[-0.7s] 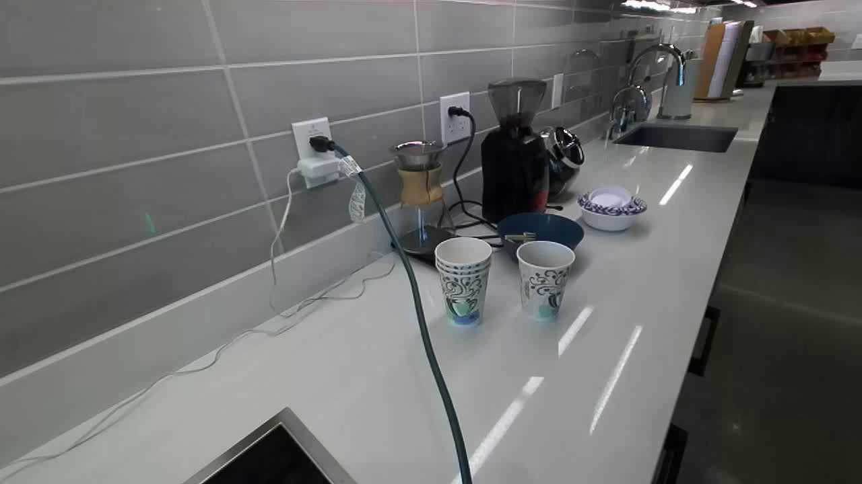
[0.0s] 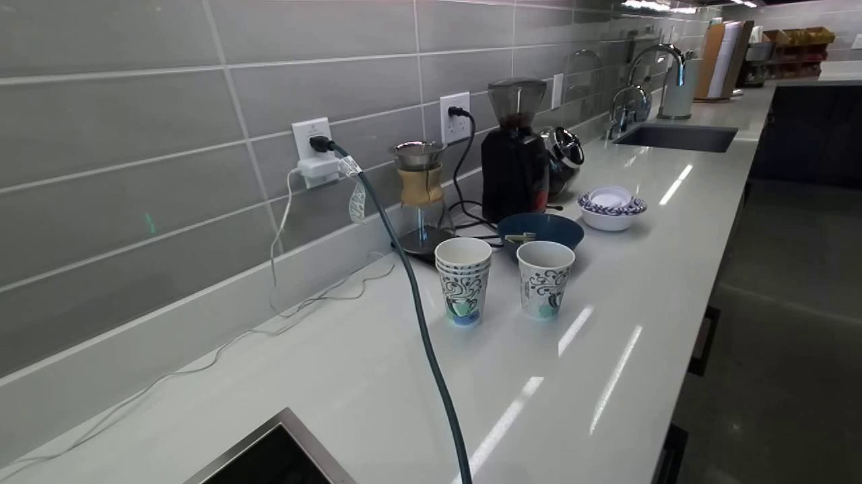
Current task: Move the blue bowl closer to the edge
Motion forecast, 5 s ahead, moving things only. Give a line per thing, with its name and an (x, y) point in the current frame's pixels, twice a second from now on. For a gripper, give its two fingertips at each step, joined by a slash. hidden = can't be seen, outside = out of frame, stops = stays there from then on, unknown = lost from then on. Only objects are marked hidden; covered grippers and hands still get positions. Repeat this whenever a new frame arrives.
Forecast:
blue bowl: (540, 241) (540, 241) (540, 241) (540, 241) (540, 241) (541, 241) (544, 242) (550, 244) (601, 251) (619, 258) (631, 266)
gripper: outside outside (780, 209)/(720, 220) (665, 205)/(613, 197) (630, 236)/(584, 224) (603, 245)/(571, 235) (582, 245)/(573, 242) (590, 239)/(588, 239) (641, 243)/(639, 242) (685, 250)/(682, 250) (688, 255)/(686, 254)

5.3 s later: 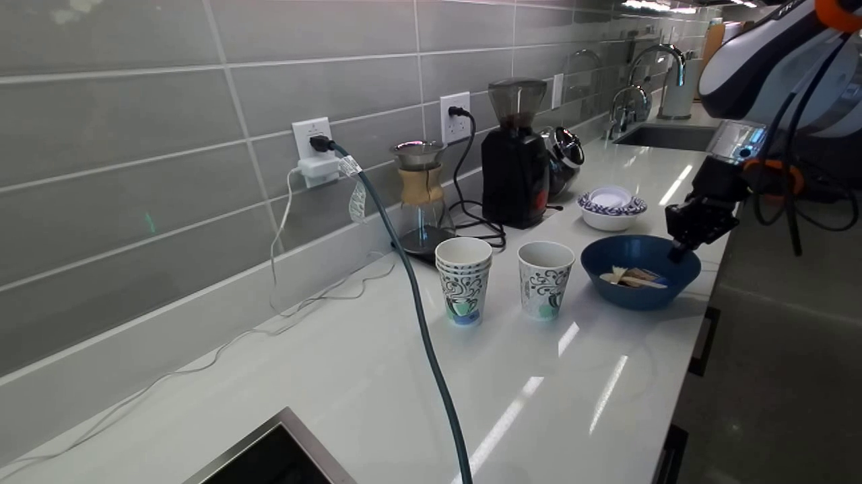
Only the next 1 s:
gripper: (678, 261)/(675, 261) (695, 269)/(677, 269) (754, 218)/(709, 224)

